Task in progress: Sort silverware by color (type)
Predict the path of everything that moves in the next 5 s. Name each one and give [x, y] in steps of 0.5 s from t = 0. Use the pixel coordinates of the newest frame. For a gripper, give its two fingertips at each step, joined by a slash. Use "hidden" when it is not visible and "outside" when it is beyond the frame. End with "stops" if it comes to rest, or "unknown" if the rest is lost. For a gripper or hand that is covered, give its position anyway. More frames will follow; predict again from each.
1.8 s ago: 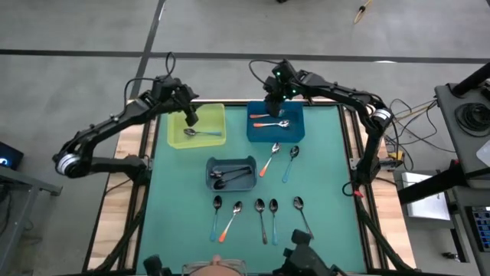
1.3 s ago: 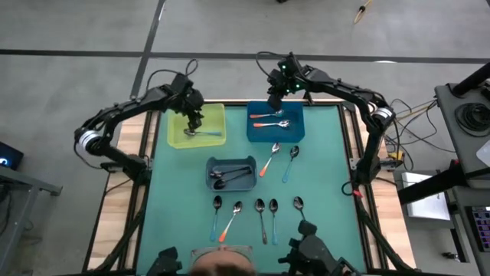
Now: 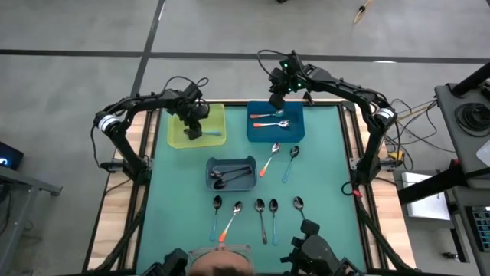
blue-handled spoon: [201, 133] [201, 133] [201, 133] [202, 130] [202, 127] [202, 126] [202, 124] stops
robot's left gripper: [200, 128]/[201, 133] [199, 126]/[200, 130] [201, 136]/[201, 136] [199, 131]/[199, 131] [202, 128]/[202, 128] [203, 125]/[203, 125] [207, 123]/[207, 123] [210, 111]/[210, 111] [217, 104]/[217, 104] [216, 113]/[216, 113] [213, 112]/[213, 112]
robot's right gripper: [269, 90]/[270, 89] [270, 90]/[270, 88] [270, 90]/[271, 88] [270, 90]/[271, 88] [270, 90]/[271, 88] [270, 90]/[271, 88] [271, 91]/[272, 89] [270, 106]/[271, 104] [272, 145]/[273, 144] [277, 180]/[278, 179] [289, 208]/[290, 206]

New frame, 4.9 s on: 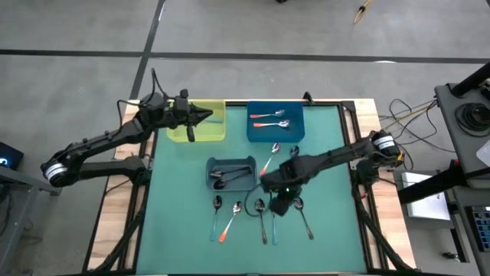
gray-handled spoon: [303, 216] [303, 216] [303, 216] [303, 216] [303, 216] [303, 216] [300, 209] [284, 181] [263, 152] [247, 136] [239, 148]
robot's left gripper: [213, 112]/[213, 112] [215, 114]/[215, 114] [215, 114]/[215, 114] [215, 114]/[215, 114] [215, 114]/[215, 114] [215, 114]/[215, 114] [215, 111]/[215, 111] [210, 96]/[210, 96] [200, 83]/[200, 83] [196, 82]/[196, 82] [193, 89]/[193, 89]
robot's right gripper: [287, 203]/[288, 201] [299, 218]/[301, 216] [302, 216]/[305, 215] [301, 218]/[303, 216] [298, 216]/[304, 213] [301, 214]/[302, 213] [301, 211]/[301, 211] [280, 178]/[280, 178] [257, 141]/[257, 141] [241, 137]/[241, 137] [234, 148]/[234, 148]

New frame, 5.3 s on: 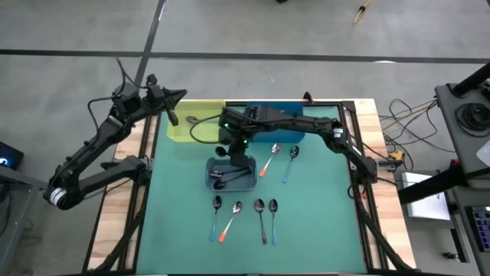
gray-handled spoon: [235, 154] [230, 160] [227, 166] [229, 170] stops
robot's left gripper: [186, 91]/[186, 91] [184, 94]/[184, 94] [185, 95]/[185, 95] [185, 95]/[185, 95] [185, 95]/[185, 95] [185, 95]/[185, 95] [185, 95]/[185, 95] [187, 98]/[187, 98] [195, 108]/[195, 108] [203, 114]/[203, 114] [198, 145]/[198, 145]
robot's right gripper: [230, 154]/[230, 154] [223, 160]/[223, 160] [223, 169]/[223, 169] [227, 170]/[227, 170] [227, 171]/[227, 171] [227, 171]/[227, 171] [226, 171]/[226, 168] [238, 153]/[238, 150] [243, 135]/[243, 133] [257, 120]/[257, 118] [260, 118]/[260, 116]

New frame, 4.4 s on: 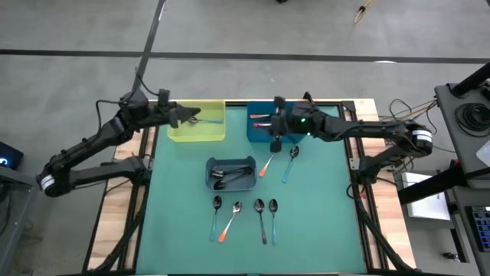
blue-handled spoon: [215, 217] [215, 217] [215, 217] [215, 217] [215, 217] [215, 217] [215, 217] [215, 217] [217, 213] [226, 196] [232, 192]
robot's left gripper: [201, 110]/[201, 110] [197, 139]/[197, 139] [206, 171]/[206, 171] [205, 199]/[205, 199] [204, 206]/[209, 208] [206, 217]/[215, 220] [208, 220]/[217, 223] [211, 220]/[212, 221] [207, 218]/[207, 218] [216, 192]/[217, 192] [220, 175]/[220, 175]
robot's right gripper: [254, 124]/[254, 122] [260, 118]/[261, 116] [260, 117]/[261, 116] [261, 120]/[261, 118] [262, 121]/[262, 119] [261, 124]/[261, 122] [263, 128]/[263, 126] [263, 128]/[263, 127] [263, 128]/[263, 127] [261, 131]/[261, 129] [261, 133]/[261, 131]

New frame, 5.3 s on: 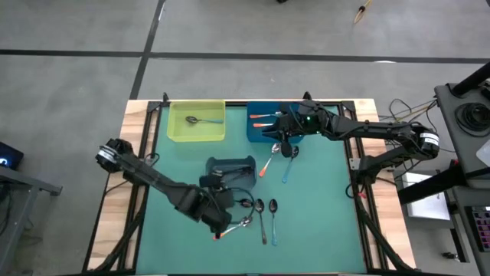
blue-handled spoon: [232, 202] [232, 202] [232, 202] [233, 202] [233, 203] [233, 203] [233, 203] [232, 193] [236, 159] [238, 124] [228, 112]
robot's left gripper: [226, 200]/[226, 200] [231, 202]/[231, 202] [236, 203]/[236, 206] [234, 198]/[236, 205] [235, 199]/[237, 205] [236, 204]/[236, 207] [234, 206]/[234, 206] [235, 200]/[235, 201] [242, 154]/[242, 154] [246, 120]/[246, 120] [228, 106]/[228, 106]
robot's right gripper: [262, 134]/[262, 132] [262, 134]/[262, 132] [262, 134]/[262, 133] [263, 135]/[263, 133] [263, 135]/[263, 133] [263, 135]/[262, 133] [263, 135]/[262, 133] [263, 135]/[262, 133] [261, 134]/[261, 132] [255, 135]/[255, 133] [243, 116]/[244, 115]

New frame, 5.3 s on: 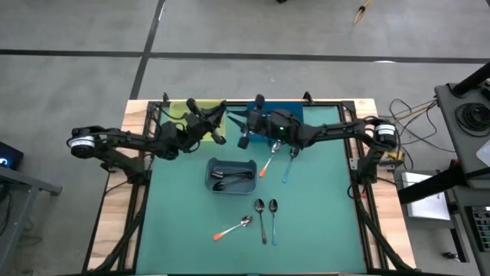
blue-handled spoon: [223, 108] [221, 107] [222, 107] [222, 107] [220, 97] [219, 86] [215, 92] [211, 98] [207, 103] stops
robot's left gripper: [226, 104]/[226, 104] [224, 103]/[224, 103] [224, 104]/[224, 104] [225, 104]/[225, 105] [216, 101]/[221, 107] [187, 100]/[193, 106] [178, 97]/[185, 102] [196, 107]/[201, 113] [194, 95]/[199, 104] [195, 94]/[198, 102] [196, 98]/[196, 98]
robot's right gripper: [229, 115]/[230, 111] [224, 110]/[227, 103] [222, 107]/[223, 104] [222, 107]/[222, 107] [224, 101]/[224, 101] [217, 89]/[217, 89] [205, 98]/[205, 98] [205, 105]/[205, 105] stops

